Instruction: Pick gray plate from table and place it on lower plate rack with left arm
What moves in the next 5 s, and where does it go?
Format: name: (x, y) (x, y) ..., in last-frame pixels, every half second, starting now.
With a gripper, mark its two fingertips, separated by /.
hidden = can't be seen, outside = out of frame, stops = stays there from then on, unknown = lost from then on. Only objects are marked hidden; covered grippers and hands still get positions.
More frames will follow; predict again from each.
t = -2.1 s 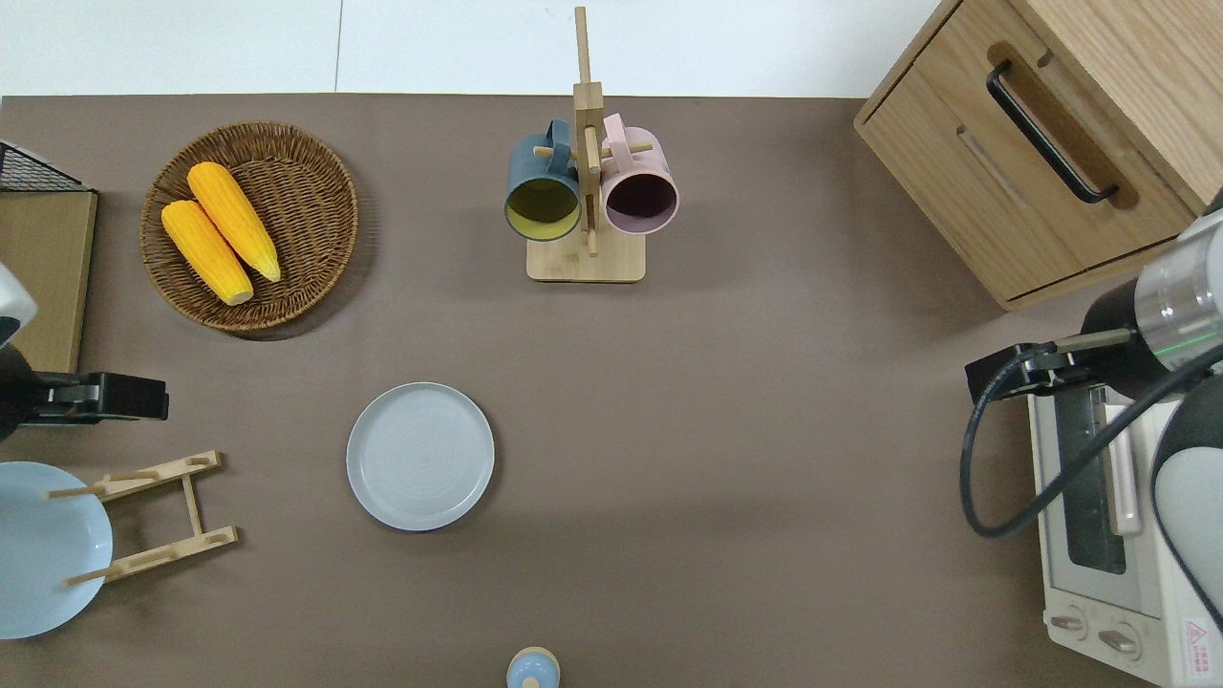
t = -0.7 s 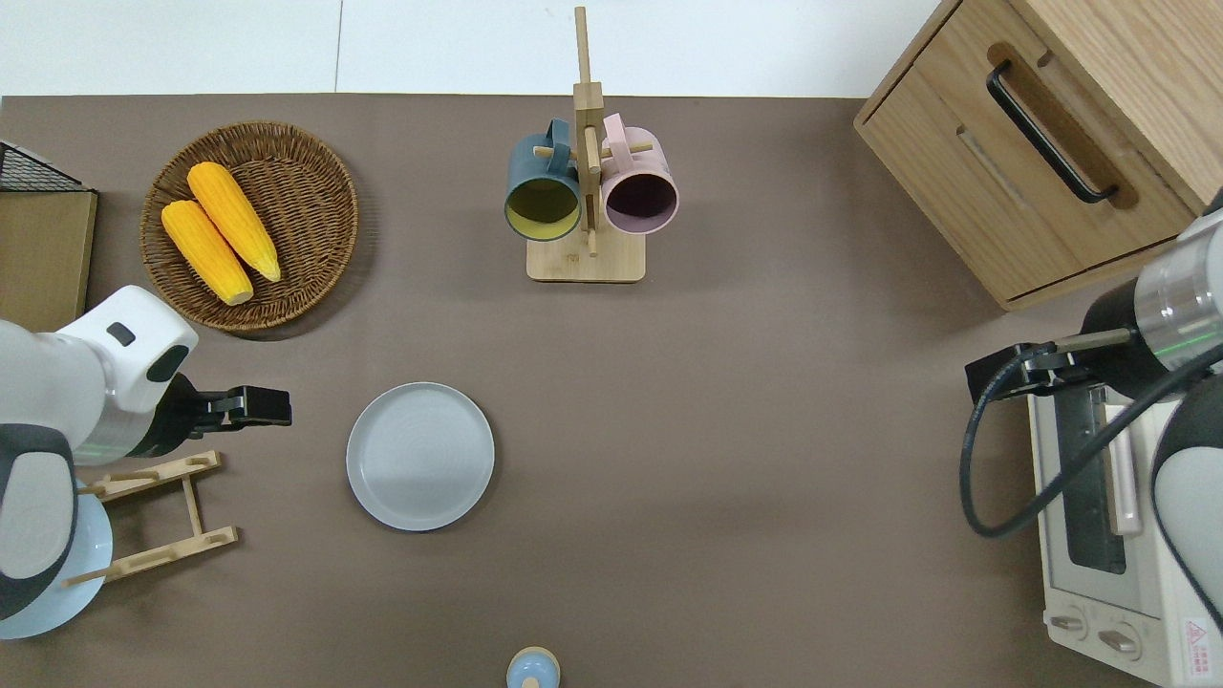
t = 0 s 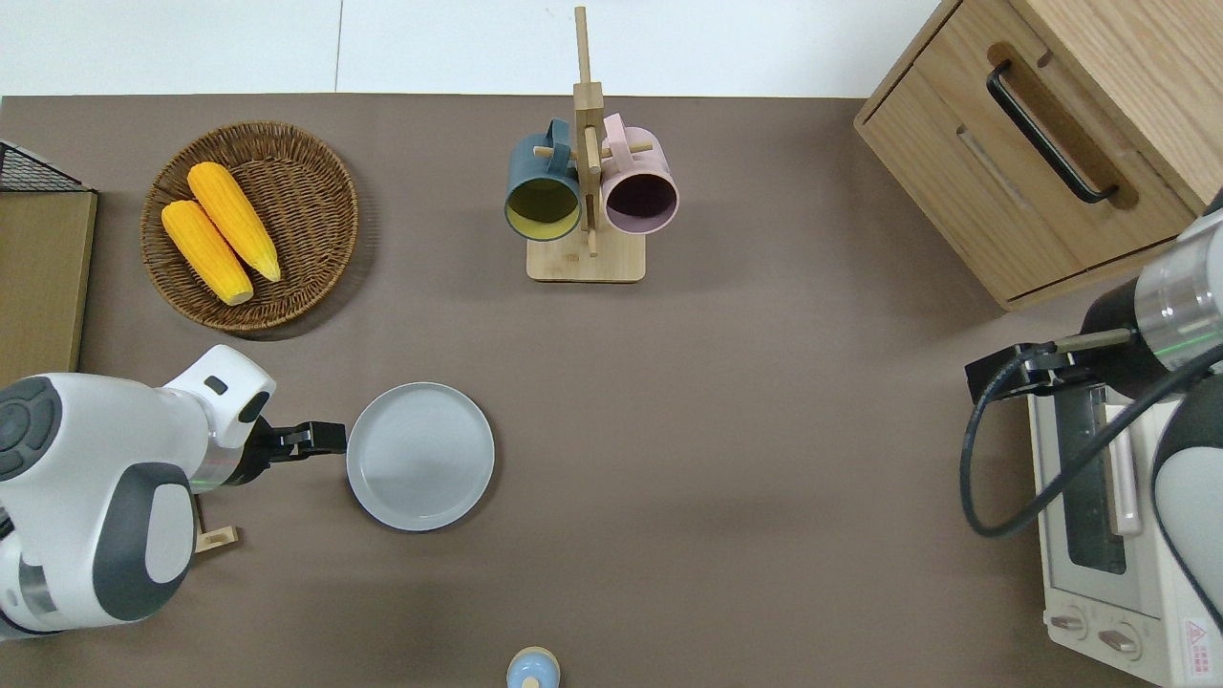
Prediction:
gray plate: (420, 455) (420, 455) (420, 455) (421, 455) (423, 451) (425, 447) (419, 444) (403, 442) (322, 453) (239, 469) (126, 499)
robot's left gripper: (340, 446)/(270, 461) (374, 456)/(309, 472) (386, 457)/(326, 472) (367, 465)/(356, 468) (364, 466)/(362, 466) (364, 463)/(362, 464) (349, 458)/(347, 459) (331, 458)/(328, 459) (240, 461)/(236, 462) (139, 477)/(136, 477) (21, 502)/(16, 502)

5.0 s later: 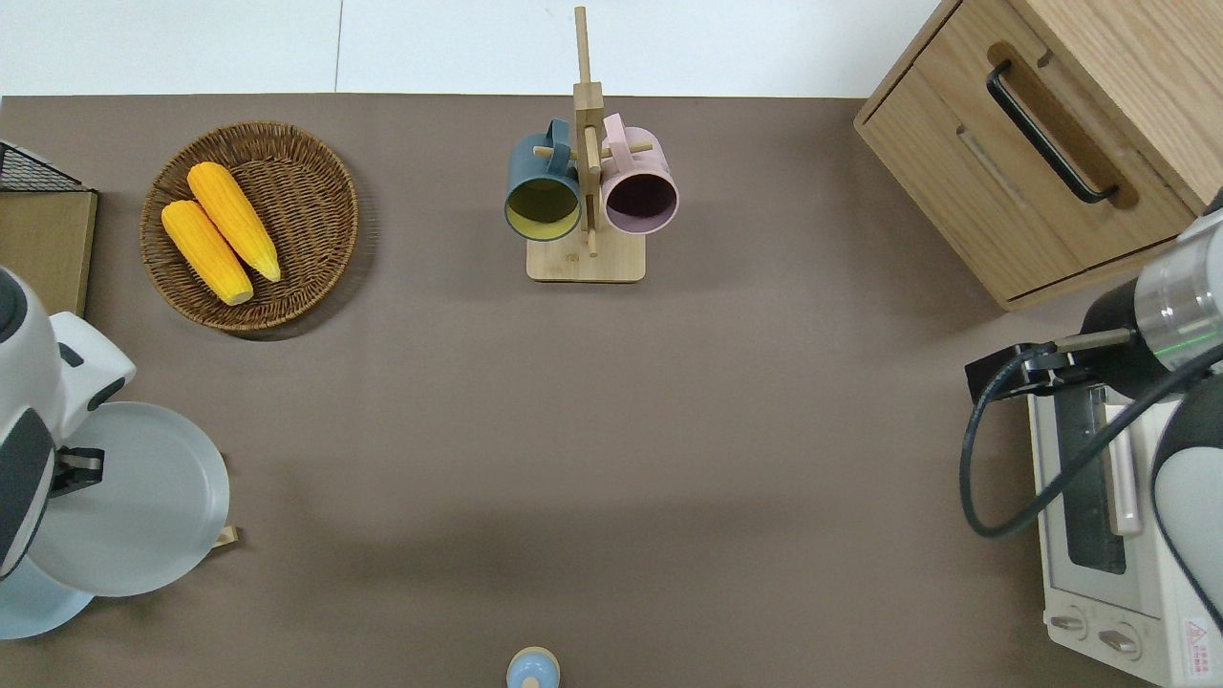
gray plate: (126, 499) (60, 504) (48, 508) (61, 512) (90, 512) (105, 510) (120, 509) (134, 512) stops
robot's left gripper: (21, 502)/(16, 502) outside outside outside outside (34, 523)/(30, 524) (57, 524)/(45, 526) (95, 511)/(6, 526) (126, 473)/(7, 483) (276, 429)/(185, 433) (258, 395)/(172, 394)

